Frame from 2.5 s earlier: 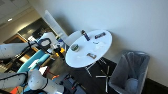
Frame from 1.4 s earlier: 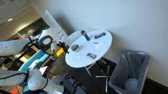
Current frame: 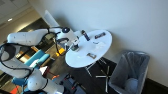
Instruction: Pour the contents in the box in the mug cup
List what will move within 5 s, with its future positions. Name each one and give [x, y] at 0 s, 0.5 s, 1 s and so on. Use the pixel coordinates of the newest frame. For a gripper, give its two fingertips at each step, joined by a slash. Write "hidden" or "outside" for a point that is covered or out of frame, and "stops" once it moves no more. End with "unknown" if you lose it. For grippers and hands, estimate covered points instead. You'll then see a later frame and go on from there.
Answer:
gripper: [78, 48]/[79, 42] [81, 45]/[83, 40] [83, 43]/[86, 38] [83, 43]/[86, 38] [84, 40]/[89, 36] [85, 39]/[91, 37] [85, 40]/[90, 38] [85, 40]/[90, 38] [85, 39]/[90, 37] stops

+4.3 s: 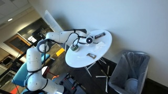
small dark blue box: hidden hidden hidden hidden hidden [77, 37] [73, 41] [74, 43] [75, 43] stops
gripper: [86, 40]/[91, 38] [86, 40]/[90, 38] [87, 40]/[89, 39] [87, 39]/[89, 38] [85, 39]/[87, 37] [79, 41]/[81, 39] [76, 45]/[78, 43] [77, 46]/[79, 44] [80, 45]/[81, 44] [80, 44]/[81, 43] [79, 44]/[80, 42]

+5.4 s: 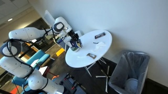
gripper: [79, 43]/[80, 41] [77, 42]/[78, 40] [77, 41]/[78, 39] [76, 40]/[77, 39] [76, 40]/[76, 38] [75, 39]/[76, 37] [75, 38]/[75, 37] [74, 38]/[75, 36] [75, 38]/[76, 37] [76, 40]/[77, 38] [75, 41]/[77, 39]

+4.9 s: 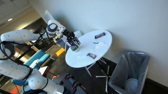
small dark blue box: [75, 42] [74, 41] [74, 39] [75, 37] [77, 36] [80, 37] hidden hidden hidden hidden hidden
gripper: [75, 41]/[77, 39] [76, 41]/[77, 39] [76, 40]/[77, 38] [76, 39]/[77, 37] [78, 39]/[80, 37] [80, 39]/[82, 37] [81, 39]/[82, 37] [82, 38]/[83, 36] [84, 39]/[86, 37] [86, 40]/[88, 39] [86, 41]/[89, 39]

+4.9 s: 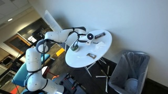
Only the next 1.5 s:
gripper: [86, 41]/[88, 39] [84, 40]/[89, 37] [80, 40]/[85, 36] [74, 40]/[80, 36]

